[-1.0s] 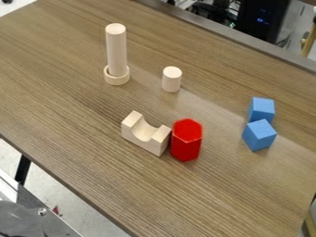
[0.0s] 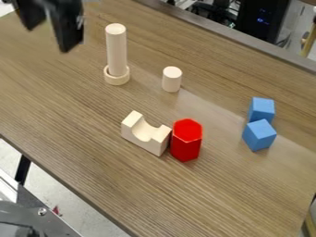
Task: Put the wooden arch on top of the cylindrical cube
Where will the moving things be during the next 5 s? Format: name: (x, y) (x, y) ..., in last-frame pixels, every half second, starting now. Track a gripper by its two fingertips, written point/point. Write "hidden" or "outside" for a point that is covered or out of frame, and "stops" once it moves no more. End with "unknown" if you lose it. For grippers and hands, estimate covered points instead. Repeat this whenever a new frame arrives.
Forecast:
wooden arch block: (146, 134) (146, 134) (146, 134) (146, 134) (146, 134) (146, 135) (149, 124) (157, 90) (166, 74) (174, 63) (178, 60)
black robot gripper: (32, 28)/(65, 49) (46, 83)/(69, 109) (73, 110)/(93, 137) (99, 103)/(119, 127) (112, 106)/(130, 126) (119, 118)/(131, 130) (124, 109)/(134, 118) (130, 75)/(142, 83) (140, 60)/(151, 67) (150, 49)/(161, 55) (156, 46)/(166, 52)

